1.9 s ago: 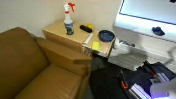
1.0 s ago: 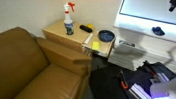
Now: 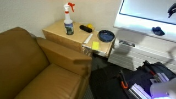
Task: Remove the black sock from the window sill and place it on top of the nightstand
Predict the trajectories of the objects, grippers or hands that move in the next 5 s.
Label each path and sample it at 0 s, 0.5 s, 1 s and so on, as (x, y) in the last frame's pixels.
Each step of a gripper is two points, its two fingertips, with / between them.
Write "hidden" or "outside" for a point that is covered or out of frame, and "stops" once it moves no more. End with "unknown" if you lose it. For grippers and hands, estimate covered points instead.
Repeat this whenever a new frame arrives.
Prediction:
black sock: (158, 31) (158, 31) (158, 31) (158, 31) (158, 31) (158, 31) (158, 31) (159, 32) (161, 33) (166, 29) (162, 24)
gripper: outside/(169, 17) outside/(169, 19) outside/(166, 28) (171, 31)/(161, 27) (170, 31)/(160, 29) (164, 32)/(155, 30) (163, 33)/(155, 31) (162, 34)/(158, 32) (163, 34)/(162, 34) (172, 30)/(170, 29) (169, 27)/(167, 26)

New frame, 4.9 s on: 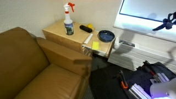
black sock: (164, 25) (156, 22) (145, 14) (133, 6) (109, 2) (103, 1) (93, 16) (92, 22) (88, 29) (86, 30) (84, 30)
gripper: (169, 27)/(167, 26) (161, 24)/(159, 23) (140, 9)/(139, 8) (137, 5)/(136, 4) (111, 1)/(110, 0) outside (96, 18)/(95, 18) (96, 23)/(94, 23) (92, 31)/(91, 31) (88, 31)/(87, 30) (86, 31)/(85, 31)

